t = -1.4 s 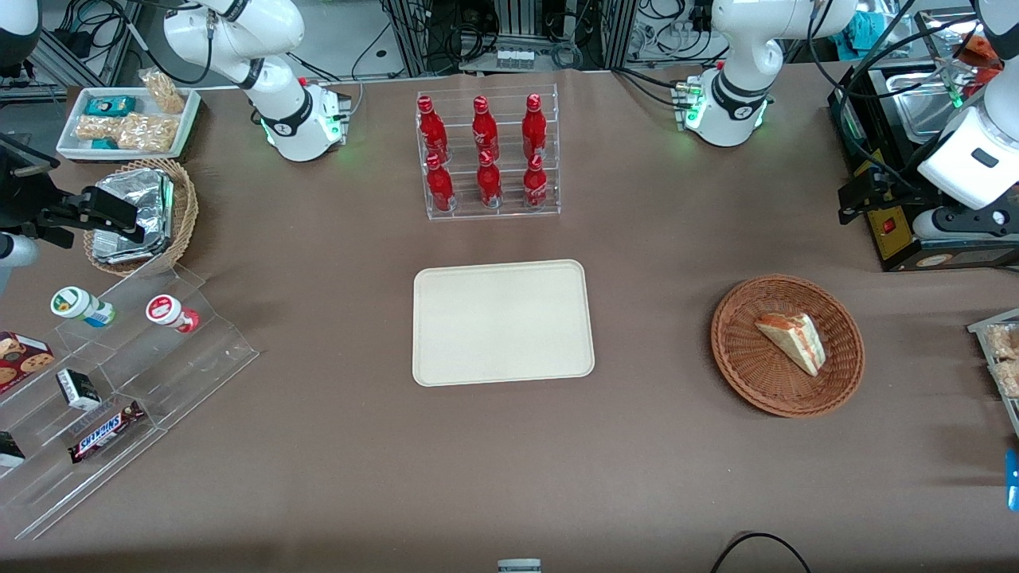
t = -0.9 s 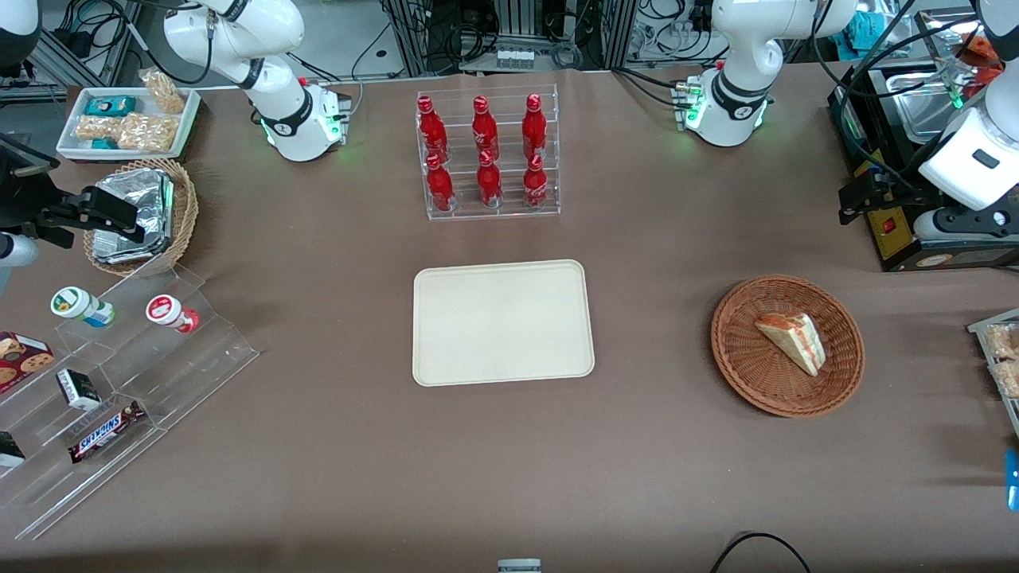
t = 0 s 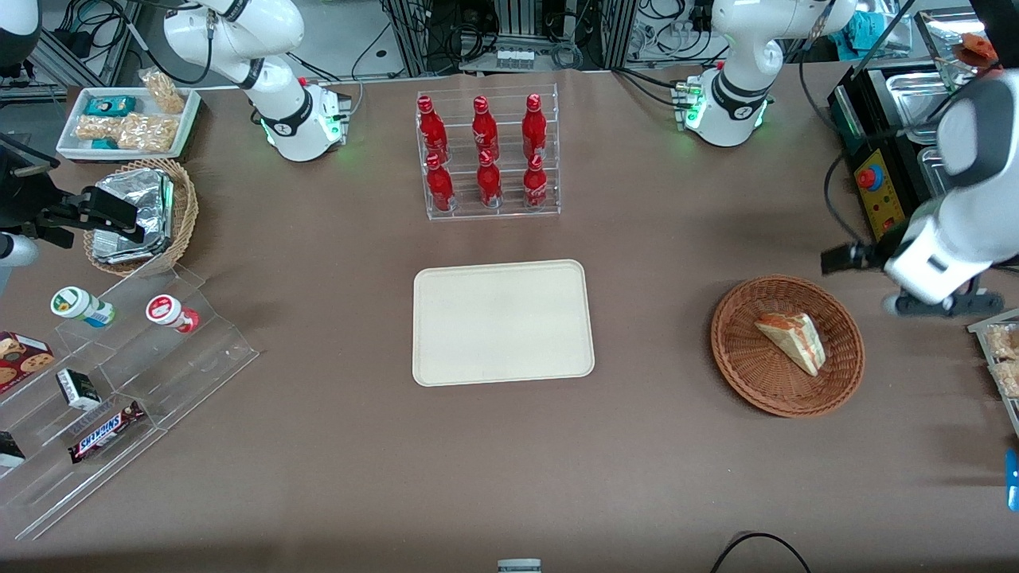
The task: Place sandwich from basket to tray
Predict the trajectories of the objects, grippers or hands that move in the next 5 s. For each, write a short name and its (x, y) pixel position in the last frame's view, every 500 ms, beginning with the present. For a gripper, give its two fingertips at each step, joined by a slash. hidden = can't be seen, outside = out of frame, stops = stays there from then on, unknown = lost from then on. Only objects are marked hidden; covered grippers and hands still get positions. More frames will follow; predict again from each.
wedge sandwich: (793, 341) (791, 339) (790, 336) (788, 334) (714, 332) (602, 331) (530, 328) (507, 317) stops
right gripper: (901, 309)/(936, 309) (864, 316)/(893, 312) (827, 323)/(849, 315) (789, 331)/(806, 318) (706, 336)/(730, 334) (590, 343)/(617, 343) (517, 341)/(544, 341) (494, 333)/(521, 333) (489, 327)/(520, 327) (555, 331)/(588, 331) (675, 307)/(709, 307)

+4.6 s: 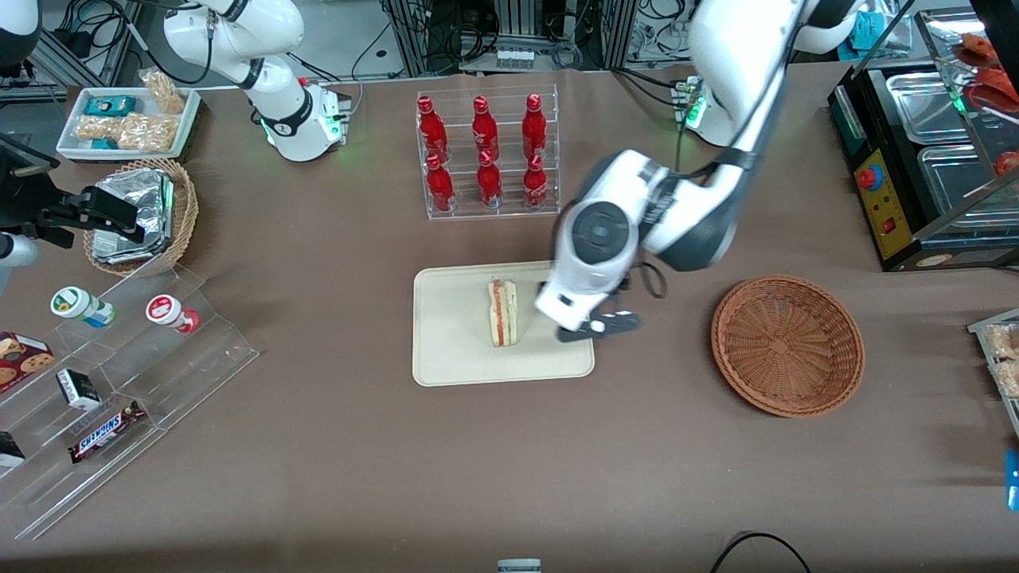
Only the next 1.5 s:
right gripper: (573, 333)/(607, 333) (702, 300)/(736, 300) (830, 267)/(865, 267) (959, 235)/(994, 235)

